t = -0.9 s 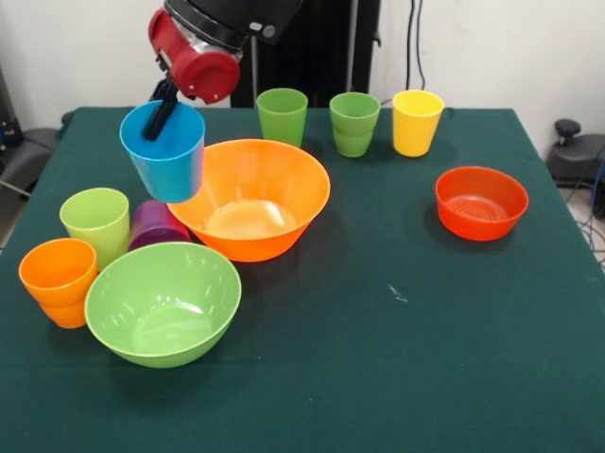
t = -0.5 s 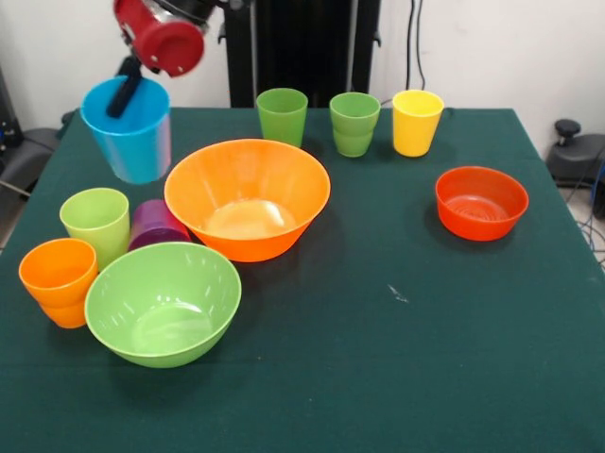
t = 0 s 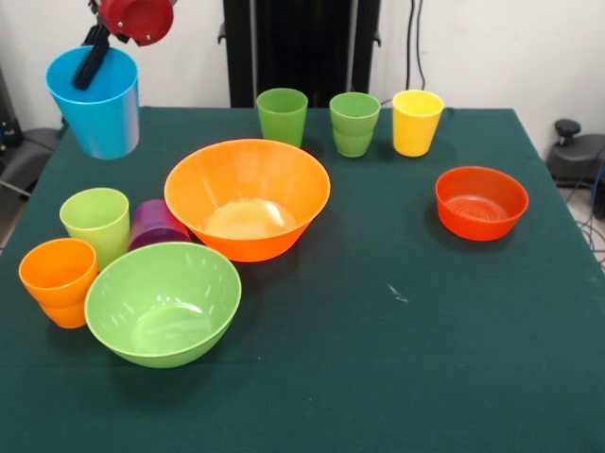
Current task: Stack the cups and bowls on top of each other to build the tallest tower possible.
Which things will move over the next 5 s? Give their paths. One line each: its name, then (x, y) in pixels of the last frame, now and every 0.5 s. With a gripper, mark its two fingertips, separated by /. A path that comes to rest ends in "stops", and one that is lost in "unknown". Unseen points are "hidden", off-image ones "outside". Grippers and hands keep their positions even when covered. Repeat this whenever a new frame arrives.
blue cup: (95, 101) (120, 104) (121, 101) (124, 99) (114, 101) (99, 99) (101, 104) (103, 107) stops
gripper: (76, 83)/(76, 83) (92, 82)/(92, 82) (102, 85)/(102, 85) (94, 73)/(94, 73) (98, 82)/(98, 82) (79, 78)/(79, 78) (80, 81)/(80, 81) (84, 85)/(84, 85) stops

